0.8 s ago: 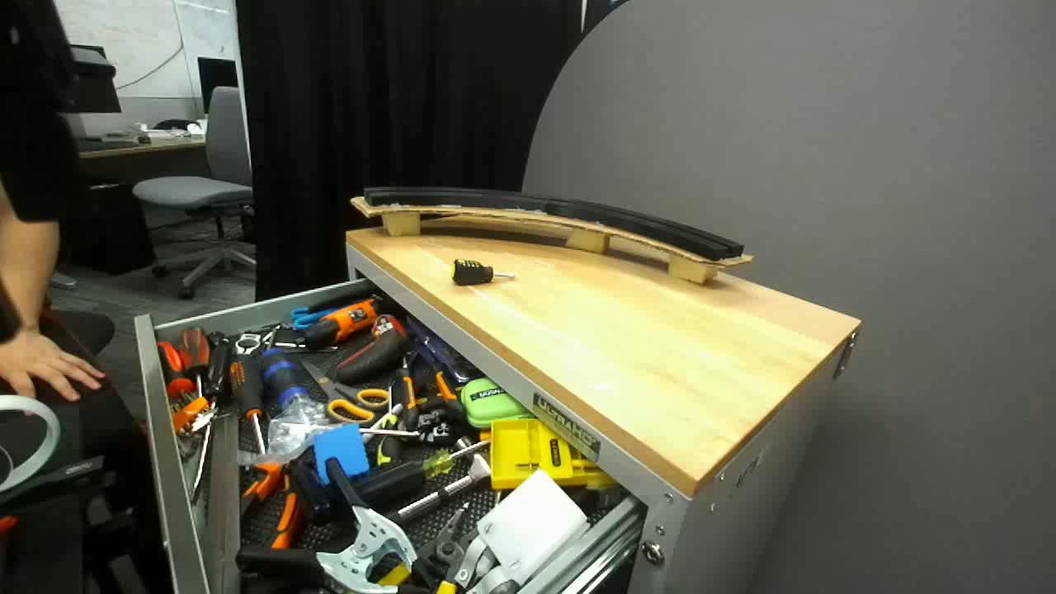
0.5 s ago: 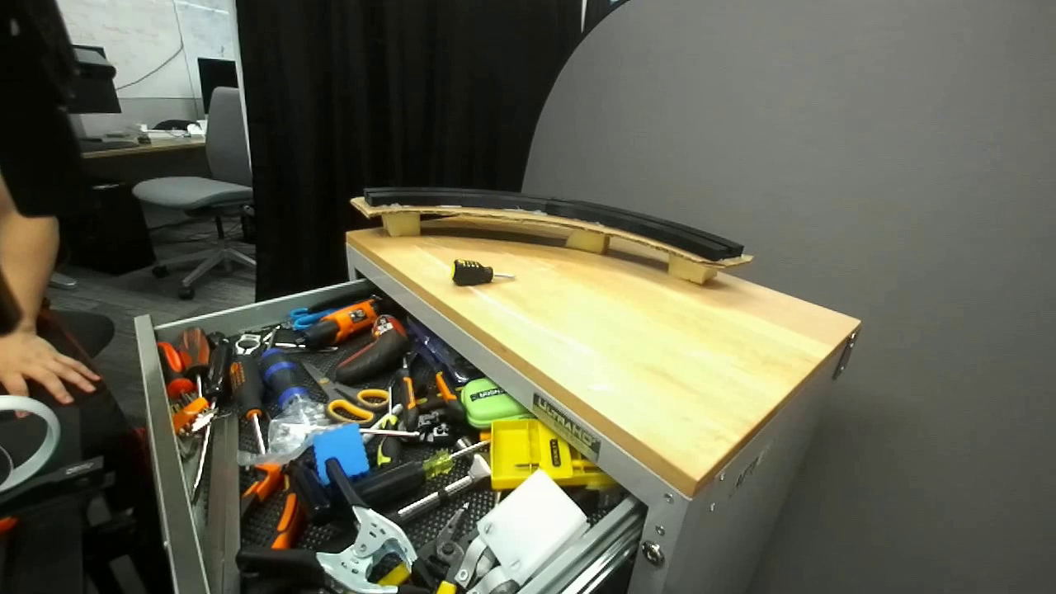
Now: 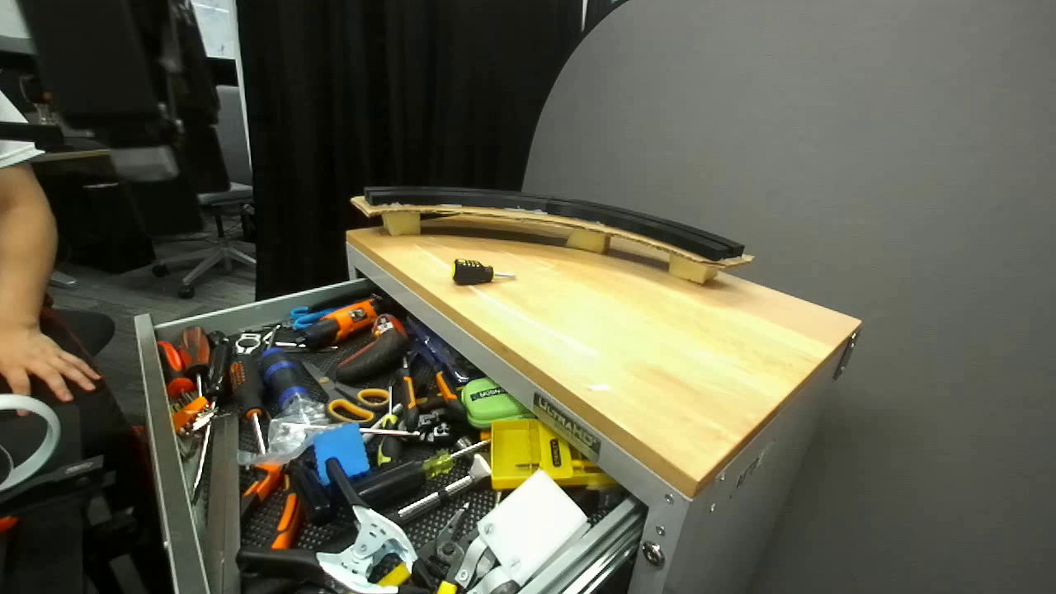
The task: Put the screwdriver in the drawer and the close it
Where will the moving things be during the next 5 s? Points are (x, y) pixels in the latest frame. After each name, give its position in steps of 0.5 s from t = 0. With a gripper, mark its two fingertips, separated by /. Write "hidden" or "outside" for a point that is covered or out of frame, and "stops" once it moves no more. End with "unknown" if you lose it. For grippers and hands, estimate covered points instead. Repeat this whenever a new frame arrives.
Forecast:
stubby black and yellow screwdriver: (477, 272) (477, 272) (477, 272) (477, 272) (477, 272) (477, 272) (477, 272) (475, 273) (454, 278) (409, 297) (386, 361)
gripper: (181, 230)/(211, 195) (302, 209)/(296, 195) (379, 226)/(365, 213) (425, 239)/(412, 232) (442, 249)/(432, 247) (468, 250)/(458, 251) (482, 266)/(467, 269) (490, 283)/(478, 283) (475, 294)/(466, 293) (418, 307)/(409, 310) (360, 324)/(348, 322)

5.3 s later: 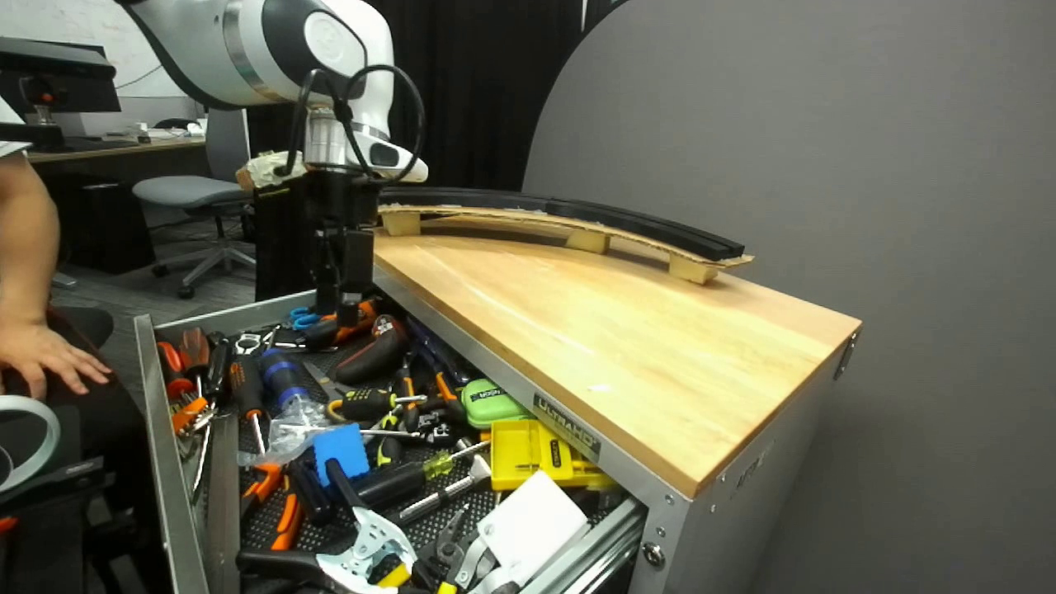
stubby black and yellow screwdriver: (370, 404) (370, 404) (370, 404) (376, 402) (383, 399) (393, 395) (444, 376) hidden hidden hidden hidden
metal tool drawer: (370, 445) (370, 445) (370, 445) (377, 444) (385, 442) (396, 440) (439, 432) (473, 425) (501, 419) (520, 413) (523, 412)
gripper: (349, 326)/(328, 316) (320, 341)/(306, 328) (237, 384)/(242, 369) (62, 512)/(116, 458) (72, 570)/(107, 523) (170, 514)/(172, 511) (279, 464)/(280, 464) (357, 426)/(358, 426) (408, 393)/(408, 393) (433, 380)/(433, 379) (431, 377)/(430, 371)

